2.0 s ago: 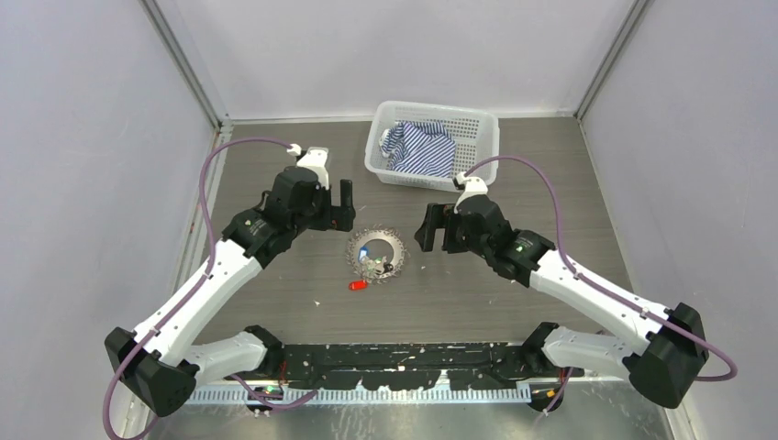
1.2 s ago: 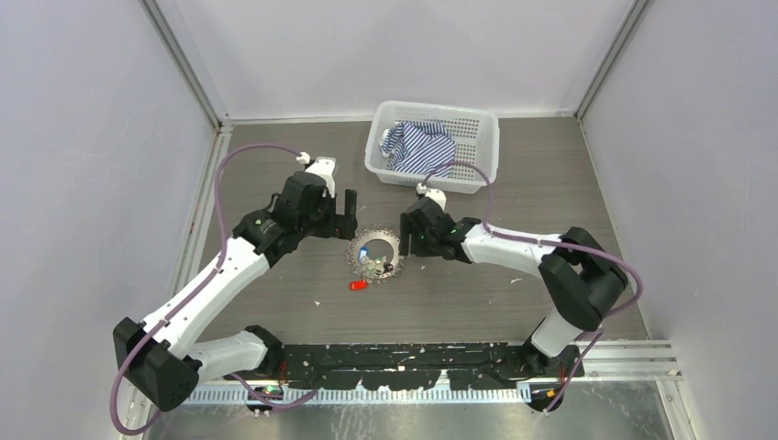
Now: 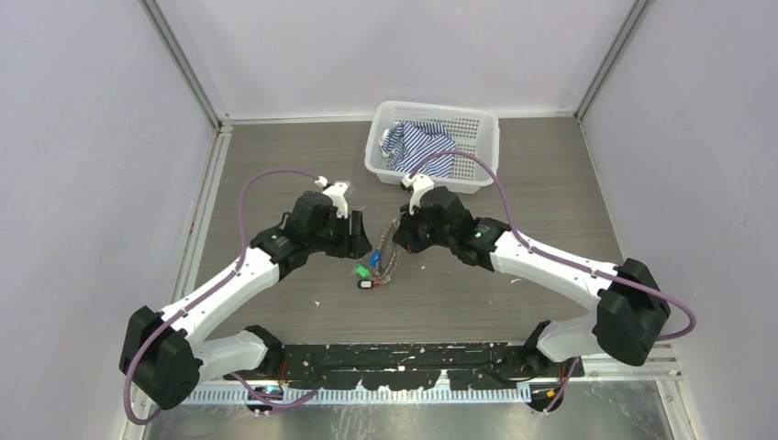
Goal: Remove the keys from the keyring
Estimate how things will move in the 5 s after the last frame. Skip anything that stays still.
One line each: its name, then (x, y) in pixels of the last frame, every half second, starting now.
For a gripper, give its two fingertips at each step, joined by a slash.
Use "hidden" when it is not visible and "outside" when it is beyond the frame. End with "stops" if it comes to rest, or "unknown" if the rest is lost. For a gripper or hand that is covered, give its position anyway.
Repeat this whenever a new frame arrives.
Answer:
large metal keyring with tagged keys: (383, 255) (401, 264) (395, 259) (391, 258) (390, 258) (390, 258) (391, 257) (391, 256) (390, 256) (389, 255) (396, 262)
robot's left gripper: (353, 244)/(371, 247) (355, 245)/(370, 247) (343, 253)/(365, 255) (347, 259)/(370, 260) (359, 265)/(379, 266) (372, 274)/(390, 273) (364, 273)/(382, 271) (371, 279)/(386, 279) (365, 279)/(381, 279) (364, 278)/(380, 278) (381, 260)/(392, 263)
robot's right gripper: (397, 238)/(397, 238) (398, 235)/(398, 235) (374, 227)/(384, 225) (397, 262)/(413, 258) (406, 281)/(411, 280) (400, 296)/(405, 294) (410, 280)/(417, 279) (405, 287)/(413, 285) (396, 282)/(403, 280) (398, 277)/(398, 277) (401, 264)/(401, 264)

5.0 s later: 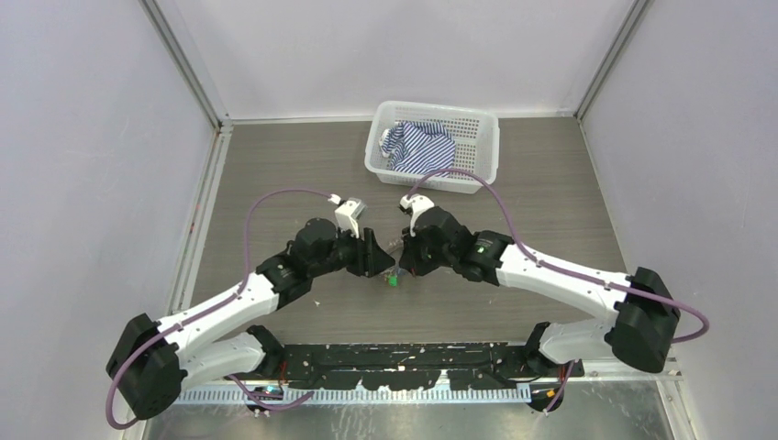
large metal keyring with tagged keys: (396, 263) (403, 283) (411, 280) (414, 274) (409, 269) (401, 268) (395, 258) (395, 240) (396, 217) (394, 210) (395, 209)
robot's left gripper: (383, 256)/(394, 260) (386, 265)/(398, 278) (393, 267)/(410, 290) (398, 266)/(418, 290) (404, 266)/(423, 289) (401, 257)/(417, 274) (397, 252)/(400, 255) (394, 244)/(397, 249) (394, 219)/(398, 224) stops
robot's right gripper: (402, 264)/(402, 264) (412, 268)/(412, 268) (414, 267)/(414, 267) (411, 259)/(411, 259) (406, 251)/(406, 251) (402, 248)/(402, 248) (404, 250)/(404, 250) (414, 253)/(417, 251) (417, 242)/(435, 222) (414, 242)/(430, 210) (390, 255)/(406, 219)

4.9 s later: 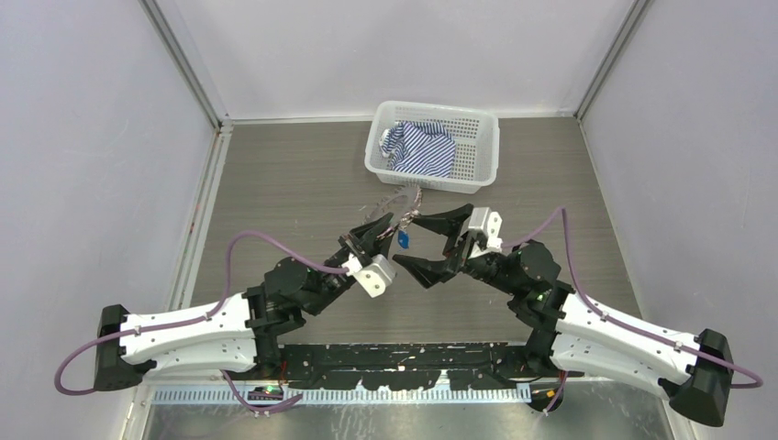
robot's right gripper: (394, 254)/(410, 218) (390, 249)/(404, 218) (391, 241)/(401, 222) (397, 232)/(400, 227) (393, 238)/(398, 228) (389, 247)/(394, 234) (388, 249)/(394, 234) (388, 252)/(393, 236) (387, 261)/(391, 245) stops

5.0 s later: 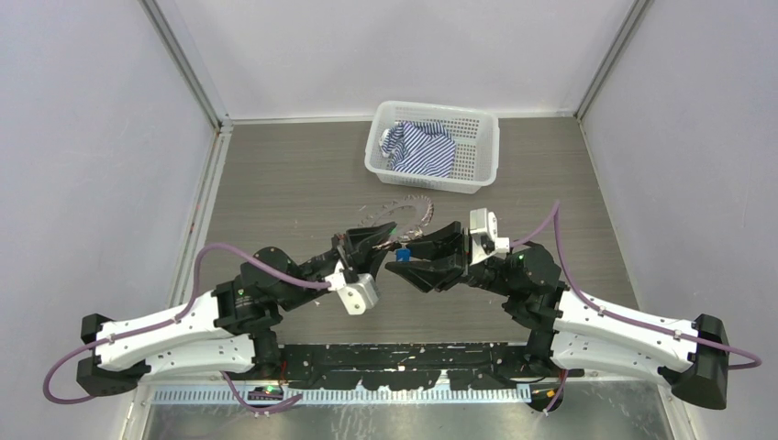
large metal keyring with tagged keys: (399, 220) (399, 220) (398, 216) (397, 215) (398, 217) (404, 226) (409, 240) (405, 264) (427, 280) (425, 282) (420, 272)
robot's left gripper: (398, 227)/(401, 233) (398, 228)/(401, 233) (397, 225)/(400, 231) (396, 224)/(399, 230) (396, 224)/(399, 230) (397, 223)/(401, 228) (402, 243)/(406, 248) (409, 252)/(417, 265) (411, 254)/(426, 283) (405, 245)/(421, 279) (424, 247)/(436, 271)
robot's right gripper: (387, 261)/(389, 244) (385, 261)/(386, 245) (387, 255)/(389, 241) (388, 252)/(389, 239) (387, 243)/(387, 242) (400, 239)/(400, 238) (422, 253)/(422, 253) (424, 256)/(425, 256) (427, 261)/(428, 261) stops

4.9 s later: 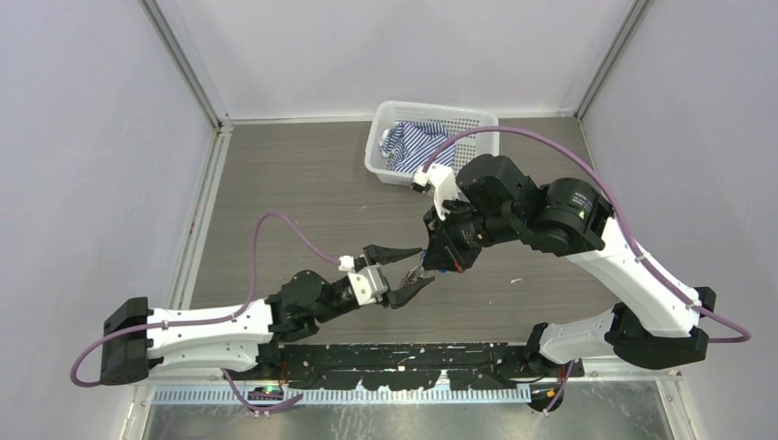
large metal keyring with tagged keys: (421, 273) (422, 270) (433, 271) (441, 272) (420, 262) (416, 255) (416, 252) (414, 254) stops
robot's left gripper: (422, 249)/(434, 275) (422, 239)/(435, 262) (427, 242)/(439, 264) (432, 252)/(441, 272) (429, 252)/(432, 257) (423, 245)/(428, 252) (422, 247)/(426, 253) (424, 252)/(428, 259) (424, 252)/(428, 258) (417, 245)/(421, 252) (419, 253)/(423, 260)

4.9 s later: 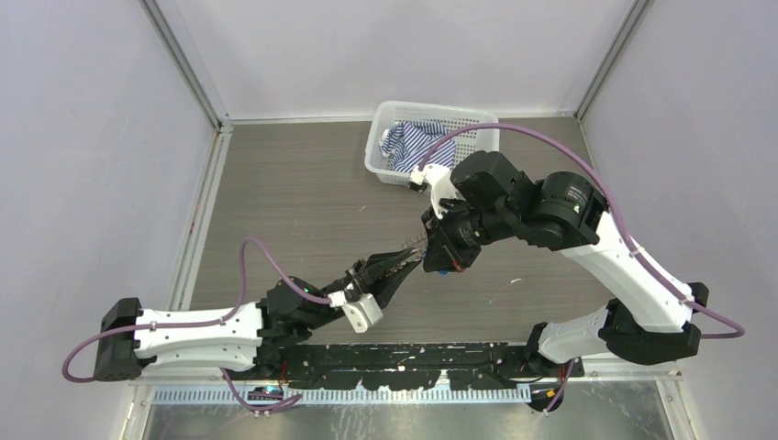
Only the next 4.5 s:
robot's left gripper: (418, 251)/(422, 258) (421, 256)/(424, 263) (422, 260)/(425, 267) (423, 263)/(425, 270) (422, 261)/(425, 268) (421, 248)/(426, 256) (418, 239)/(431, 257) (419, 237)/(432, 253) stops
robot's right gripper: (427, 266)/(427, 266) (428, 265)/(428, 265) (424, 270)/(425, 269) (422, 270)/(422, 269) (422, 259)/(422, 259) (424, 252)/(424, 252) stops

